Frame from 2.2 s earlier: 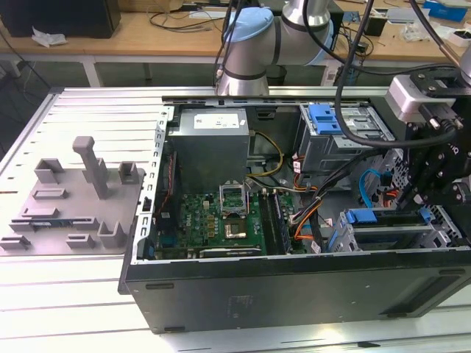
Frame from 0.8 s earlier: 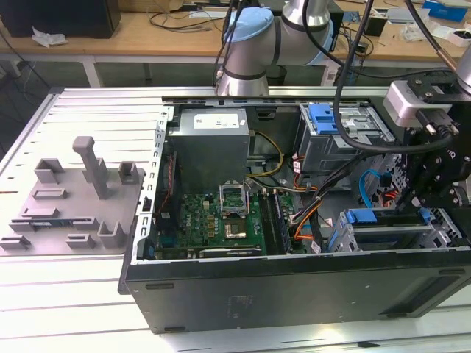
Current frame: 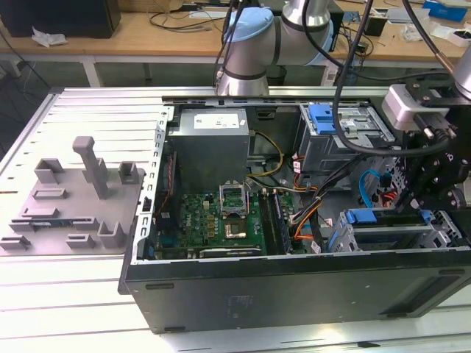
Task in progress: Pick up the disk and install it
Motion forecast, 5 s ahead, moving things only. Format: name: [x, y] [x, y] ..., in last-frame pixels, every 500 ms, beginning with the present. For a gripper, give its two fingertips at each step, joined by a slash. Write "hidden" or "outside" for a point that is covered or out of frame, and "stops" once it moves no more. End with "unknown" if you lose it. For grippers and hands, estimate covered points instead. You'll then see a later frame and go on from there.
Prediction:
gripper: [404, 207]/[406, 211] [404, 208]/[405, 212] [403, 208]/[405, 212] [403, 208]/[405, 212] [402, 206]/[406, 214] [404, 203]/[409, 211] [409, 196]/[413, 204] [410, 193]/[415, 202] [411, 188]/[416, 196] [410, 180]/[415, 188] [411, 172]/[415, 179]

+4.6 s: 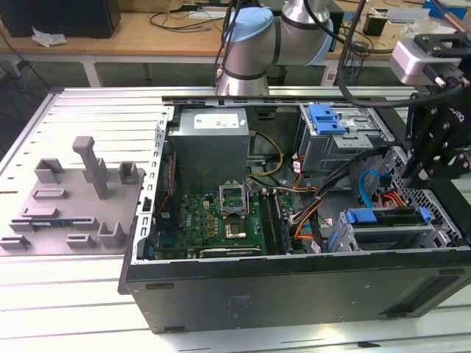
gripper: [410, 178]/[414, 186] [411, 170]/[416, 178] [410, 167]/[414, 175] [407, 164]/[412, 171] [407, 163]/[412, 171] stops

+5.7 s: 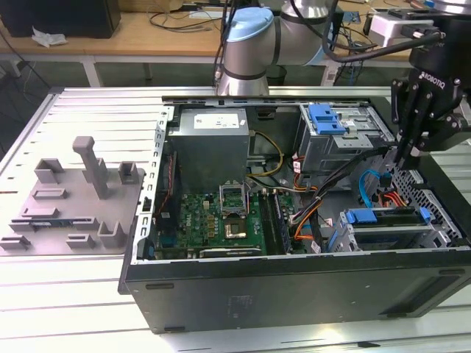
gripper: [402, 161]/[407, 168] [399, 162]/[405, 168] [396, 164]/[402, 170] [395, 165]/[400, 171] [394, 167]/[399, 173] [391, 168]/[397, 174] [389, 169]/[395, 175] [389, 170]/[394, 176] [387, 171]/[392, 177] [385, 172]/[390, 178] [384, 173]/[389, 179]

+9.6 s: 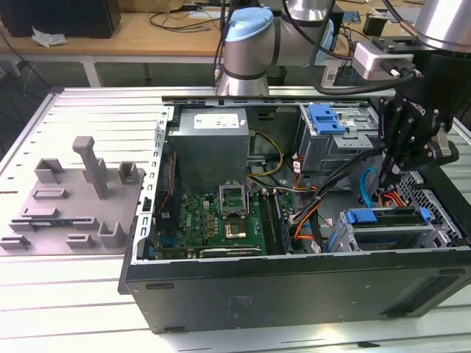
blue SATA cable: [373, 185] [375, 186] [376, 187] [378, 188] [378, 188] stops
gripper: [388, 178]/[390, 181] [390, 180]/[392, 183] [393, 182]/[395, 186] [395, 186]/[398, 189] [397, 188]/[399, 191] [398, 189]/[400, 193] [399, 191]/[401, 195] stops

